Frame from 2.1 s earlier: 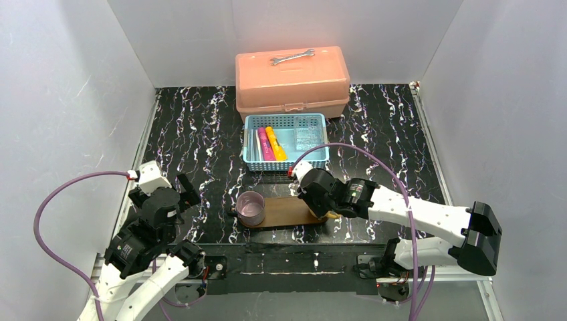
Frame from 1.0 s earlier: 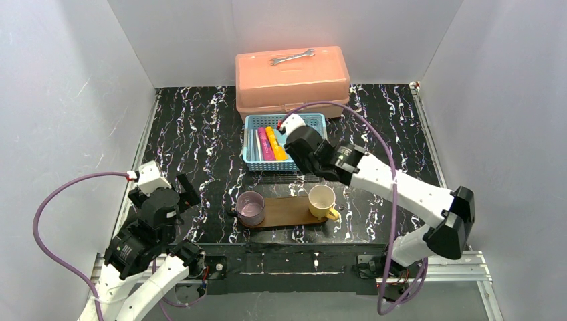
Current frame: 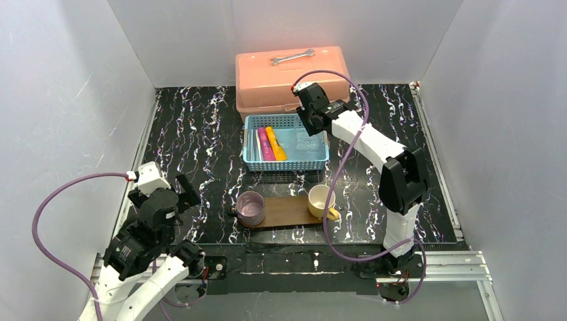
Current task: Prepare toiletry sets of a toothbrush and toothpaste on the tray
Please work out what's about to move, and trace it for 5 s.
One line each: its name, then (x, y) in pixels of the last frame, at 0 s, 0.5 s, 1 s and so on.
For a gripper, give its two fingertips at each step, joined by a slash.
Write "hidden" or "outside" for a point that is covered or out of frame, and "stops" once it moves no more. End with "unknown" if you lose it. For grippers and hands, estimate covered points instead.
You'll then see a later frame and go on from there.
clear plastic holder: (307, 138) (307, 138) (307, 138) (305, 139) (301, 141) (297, 143) stops

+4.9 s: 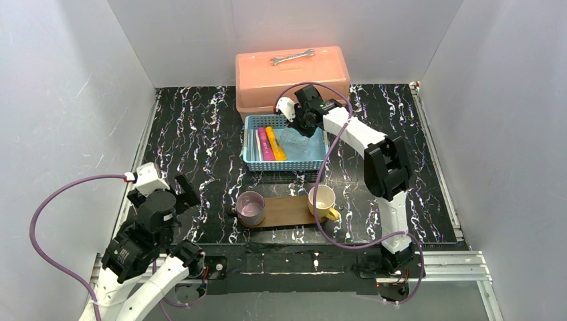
clear plastic holder: (293, 140) (294, 138) (292, 132) (288, 136) (283, 145) (280, 160) (281, 177) (284, 186) (285, 194) (288, 201) (289, 206)
right gripper: (307, 137)/(311, 134) (308, 135)/(313, 132) (307, 131)/(311, 128) (301, 139)/(306, 136) (294, 153)/(299, 149) (288, 169)/(294, 165) (284, 185)/(289, 182) (278, 192)/(283, 189) (275, 200)/(280, 197) (274, 207)/(279, 204) (276, 214)/(282, 211)

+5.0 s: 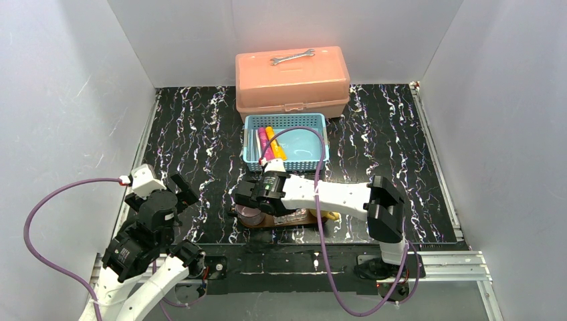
left gripper: (174, 175)/(195, 200) (174, 175)/(195, 200) (175, 174)/(196, 199) (177, 173)/(197, 199) (181, 172)/(199, 198) (190, 173)/(205, 200) (198, 172)/(209, 202) (203, 171)/(212, 203) stops
right gripper: (276, 214)/(282, 211) (276, 215)/(282, 212) (276, 215)/(284, 212) (274, 212)/(286, 209) (277, 198)/(290, 195) (283, 160)/(295, 156) (275, 150)/(288, 146) (269, 142)/(282, 139) (271, 145)/(283, 142) (273, 150)/(285, 146) (277, 149)/(288, 146)

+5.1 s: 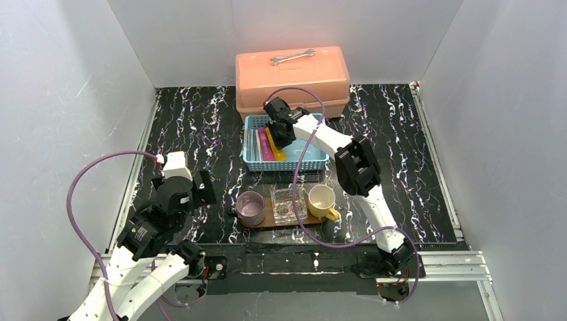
yellow toothpaste tube: (276, 145) (276, 145) (276, 145) (276, 145) (276, 145) (278, 144) (288, 130) (291, 140) (288, 165) (285, 182) (282, 197)
left gripper: (204, 171)/(213, 203) (204, 171)/(213, 203) (205, 170)/(214, 202) (206, 170)/(214, 202) (207, 170)/(214, 202) (207, 170)/(215, 202) (208, 170)/(216, 202) (223, 178)/(225, 204) (249, 189)/(239, 206) (257, 200)/(247, 213) (262, 210)/(257, 219)
right gripper: (277, 149)/(289, 145) (275, 148)/(287, 145) (271, 146)/(283, 143) (270, 147)/(283, 144) (271, 148)/(282, 145) (275, 146)/(282, 144) (285, 132)/(292, 129) (290, 145)/(297, 141) (291, 174)/(297, 169) (290, 189)/(295, 184) (292, 201)/(292, 195)

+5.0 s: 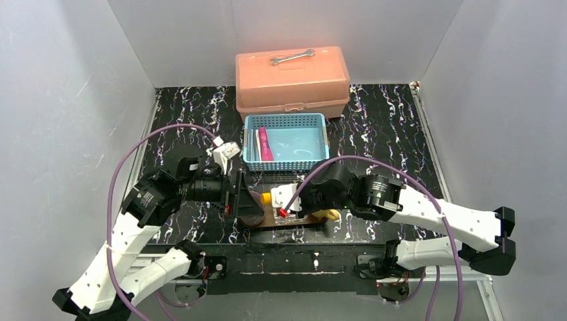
yellow toothpaste tube: (282, 198) (272, 206) (260, 213) (258, 213) (257, 209) (256, 197) (255, 190) (261, 187) (266, 186) (266, 188) (265, 194)
left gripper: (262, 210)/(257, 219) (258, 210)/(254, 220) (256, 216)/(252, 223) (255, 219)/(251, 225) (253, 220)/(250, 225) (249, 215)/(248, 220) (248, 211)/(248, 215) (253, 209)/(253, 213) (257, 208)/(257, 213) (258, 210)/(258, 214) (258, 214)/(258, 219)
right gripper: (292, 201)/(292, 195) (286, 203)/(284, 197) (279, 204)/(275, 198) (282, 203)/(278, 195) (292, 196)/(286, 184) (282, 185)/(279, 172) (282, 150)/(291, 140) (281, 166)/(283, 154) (278, 181)/(279, 164) (274, 189)/(280, 168) (274, 188)/(279, 176)

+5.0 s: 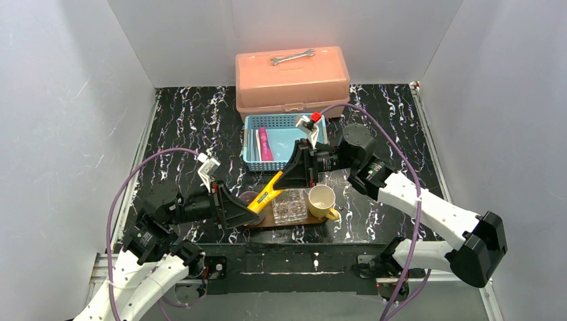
yellow toothpaste tube: (265, 194) (265, 199) (267, 189) (276, 186) (283, 185) (284, 186) (283, 187) (281, 192) (280, 197) stops
left gripper: (258, 215)/(258, 219) (262, 215)/(250, 223) (252, 208)/(243, 216) (246, 206)/(242, 212) (244, 210)/(241, 214) stops
right gripper: (274, 188)/(279, 176) (274, 191)/(277, 183) (277, 181)/(281, 175) (281, 180)/(286, 175) (285, 184)/(291, 181) (286, 188)/(293, 185) (285, 191)/(292, 188) (282, 194)/(289, 192) (279, 199)/(286, 196) stops

